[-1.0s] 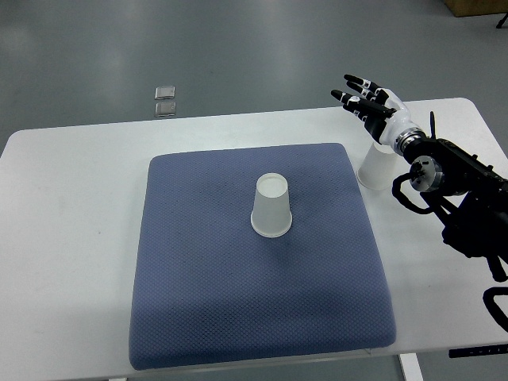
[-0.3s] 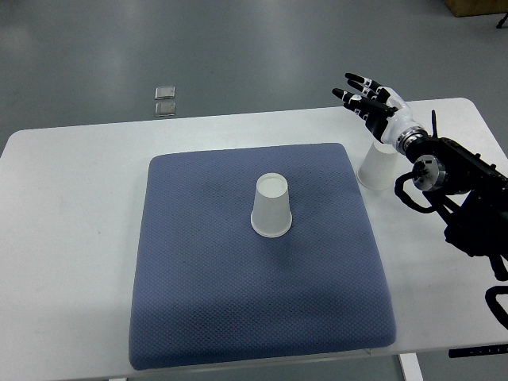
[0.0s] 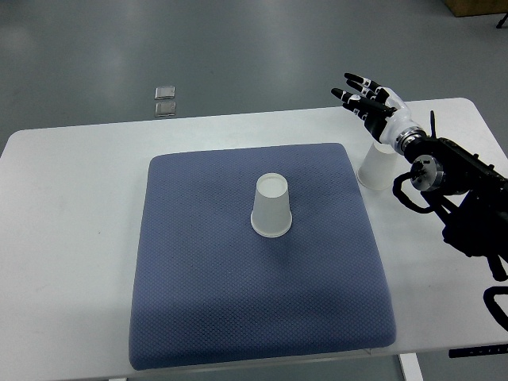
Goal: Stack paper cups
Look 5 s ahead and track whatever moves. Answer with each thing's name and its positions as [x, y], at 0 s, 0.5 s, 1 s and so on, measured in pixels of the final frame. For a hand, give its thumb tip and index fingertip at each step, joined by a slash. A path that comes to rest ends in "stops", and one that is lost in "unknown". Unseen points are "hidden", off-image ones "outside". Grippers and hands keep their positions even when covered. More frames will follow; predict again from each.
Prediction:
white paper cup: [379, 164] [379, 164] [379, 164] [379, 164] [379, 164] [379, 164] [379, 164] [379, 162] [378, 155] [337, 102] [270, 145]
five-fingered robot hand: [350, 98]/[344, 75] [349, 92]/[344, 67] [352, 90]/[344, 64] [356, 119]/[348, 88] [363, 142]/[353, 109] [374, 155]/[360, 125] [387, 167]/[369, 140] [385, 165]/[369, 140] [383, 157]/[371, 133] [347, 103]/[331, 75] [286, 145]/[256, 116]

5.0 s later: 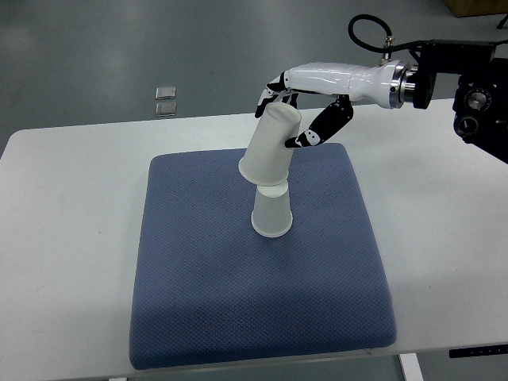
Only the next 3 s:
white paper cup: [270, 145] [267, 160] [270, 164] [274, 171] [276, 180] [273, 196] [271, 202]
five-fingered robot hand: [286, 144]/[256, 116] [280, 160]/[250, 135] [283, 165]/[254, 141] [289, 172]/[257, 150] [295, 181]/[260, 160] [300, 166]/[271, 135] [328, 129]/[321, 97]

